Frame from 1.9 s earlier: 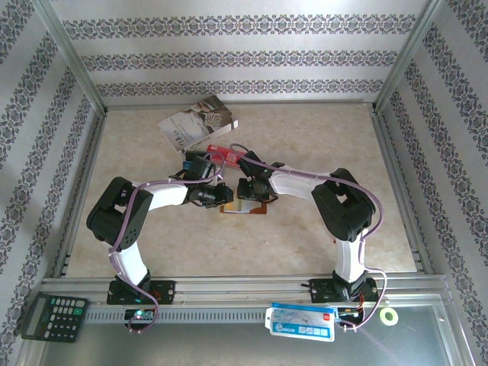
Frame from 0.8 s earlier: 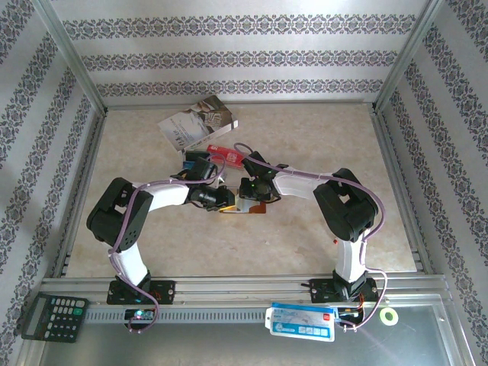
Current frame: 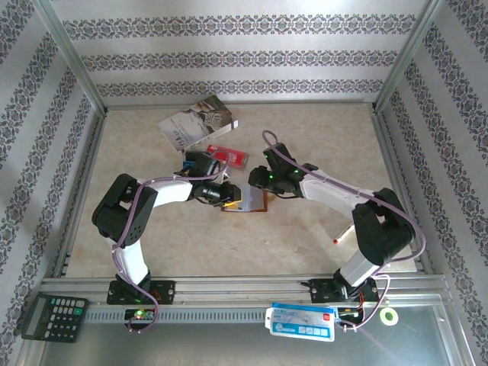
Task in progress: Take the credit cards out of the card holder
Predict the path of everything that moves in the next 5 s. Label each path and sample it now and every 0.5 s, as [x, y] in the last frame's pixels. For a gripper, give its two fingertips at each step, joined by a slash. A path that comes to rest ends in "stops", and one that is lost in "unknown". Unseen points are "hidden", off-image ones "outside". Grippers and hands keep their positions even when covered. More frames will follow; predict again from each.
robot's left gripper: [238, 201]/[242, 200] [253, 193]/[261, 191] [249, 195]/[259, 193] [217, 186]/[229, 182] [221, 194]/[228, 192] [226, 196]/[230, 195] [227, 197]/[228, 197] [227, 197]/[227, 197] [226, 197]/[228, 197] [224, 197]/[228, 197] [226, 193]/[231, 192]
robot's right gripper: [253, 180]/[262, 184] [268, 177]/[277, 182] [269, 178]/[279, 182] [245, 187]/[257, 191] [241, 193]/[245, 195] [243, 195]/[246, 197] [243, 197]/[245, 198] [243, 197]/[246, 198] [244, 197]/[245, 197] [249, 196]/[249, 197] [247, 196]/[250, 198]

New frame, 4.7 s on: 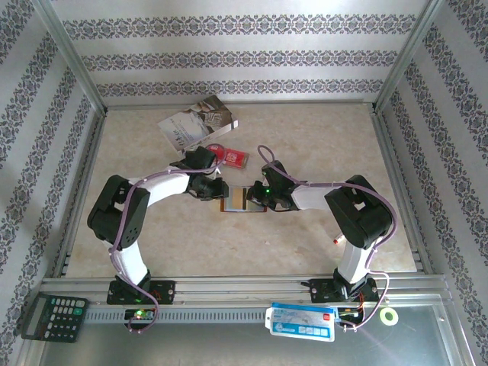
gold card with black stripe: [239, 198] [239, 198] [238, 198] [240, 197] [245, 196] [248, 193] [251, 191] [249, 181] [241, 164] [235, 161] [236, 158]
robot's left gripper: [222, 197]/[227, 196] [230, 194]/[234, 193] [228, 195]/[232, 195] [228, 195]/[232, 195] [230, 195]/[236, 194] [235, 197]/[237, 197] [235, 197]/[238, 196] [224, 176]/[235, 176] [218, 167]/[231, 162] [229, 163]/[236, 158] [233, 156]/[234, 154]
robot's right gripper: [248, 197]/[249, 197] [246, 196]/[250, 198] [245, 195]/[248, 197] [248, 195]/[248, 195] [254, 192]/[254, 192] [251, 192]/[252, 193] [250, 193]/[250, 193] [256, 180]/[256, 180] [247, 160]/[247, 160] [242, 159]/[242, 159] [242, 158]/[242, 158]

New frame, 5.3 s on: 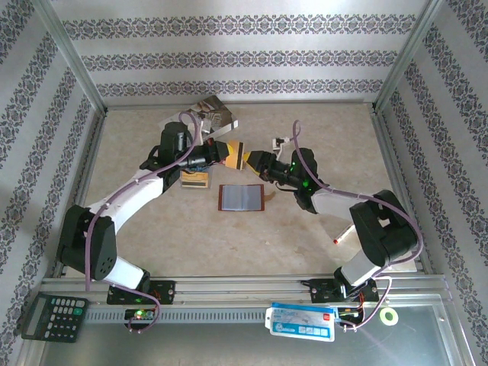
gold card with black stripe: [235, 156] [210, 157] [201, 158] [197, 157] [195, 166] [195, 172] [195, 176] stops
robot's left gripper: [232, 150]/[232, 150] [210, 153]/[210, 153] [198, 157]/[198, 157] [197, 157]/[197, 157] [196, 164]/[196, 164] [196, 172]/[196, 172] [196, 174]/[196, 174] [192, 168]/[192, 168] [194, 171]/[194, 171] [196, 173]/[196, 173] [196, 166]/[196, 173]
robot's right gripper: [244, 157]/[247, 162] [253, 165]/[266, 173] [255, 174]/[274, 178] [257, 178]/[277, 181] [256, 181]/[276, 185] [254, 181]/[273, 187] stops

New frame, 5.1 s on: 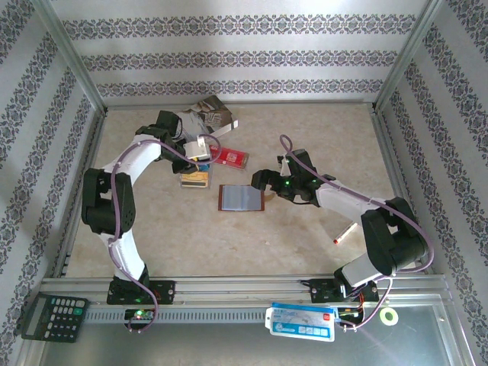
robot's left gripper: [196, 162]/[197, 169] [164, 129]/[182, 137] [148, 159]/[176, 157] [157, 168]/[183, 164] [158, 168]/[184, 164] [159, 168]/[184, 164] [159, 168]/[185, 164] [161, 168]/[186, 164] [164, 170]/[189, 166] [177, 172]/[198, 169] [180, 174]/[201, 170]
robot's right gripper: [253, 182]/[273, 190] [237, 182]/[260, 185] [226, 193]/[249, 191] [226, 196]/[246, 194] [223, 199]/[241, 197] [225, 199]/[240, 197] [226, 198]/[238, 198] [226, 198]/[239, 197] [226, 196]/[239, 197] [229, 194]/[241, 197] [231, 191]/[246, 194]

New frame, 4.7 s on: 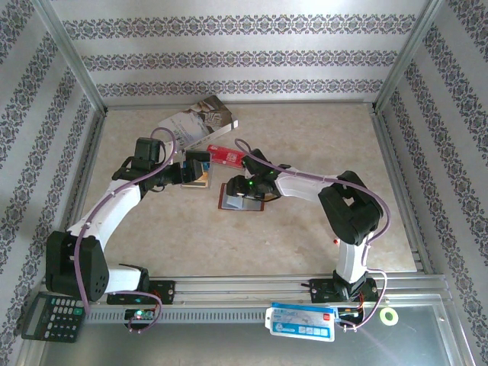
robot's left gripper: [180, 174]/[201, 170] [180, 175]/[201, 171] [180, 174]/[201, 170] [180, 174]/[201, 170] [190, 180]/[203, 176] [217, 194]/[220, 192] [224, 197]/[224, 197] [223, 197]/[224, 197] [220, 189]/[228, 187] [215, 191]/[221, 189] [217, 195]/[219, 194]
robot's right gripper: [230, 192]/[243, 195] [232, 193]/[248, 196] [228, 198]/[246, 197] [233, 197]/[246, 196] [232, 197]/[238, 197] [231, 198]/[237, 197] [230, 198]/[236, 198] [247, 187]/[257, 186] [249, 178]/[261, 179] [237, 195]/[242, 196] [234, 196]/[237, 196]

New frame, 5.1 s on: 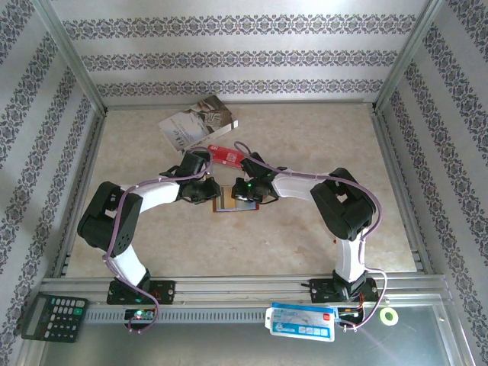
gold card with black stripe: [226, 197] [226, 197] [227, 196] [227, 196] [230, 196] [230, 196] [230, 196] [237, 197] [240, 189] [240, 179] [230, 167]
robot's left gripper: [217, 195]/[219, 194] [218, 196]/[219, 196] [218, 195]/[218, 195] [218, 195]/[218, 194] [217, 195]/[218, 194] [217, 195]/[218, 194] [217, 195]/[218, 194] [216, 195]/[219, 194] [209, 184]/[220, 180] [213, 177]/[226, 171] [220, 169]/[229, 164]
robot's right gripper: [234, 196]/[237, 197] [234, 196]/[236, 197] [234, 194]/[236, 195] [235, 194]/[235, 194] [239, 194]/[239, 194] [237, 194]/[240, 196] [235, 195]/[238, 196] [245, 196]/[245, 196] [250, 186]/[250, 186] [245, 176]/[245, 176] [238, 165]/[238, 165]

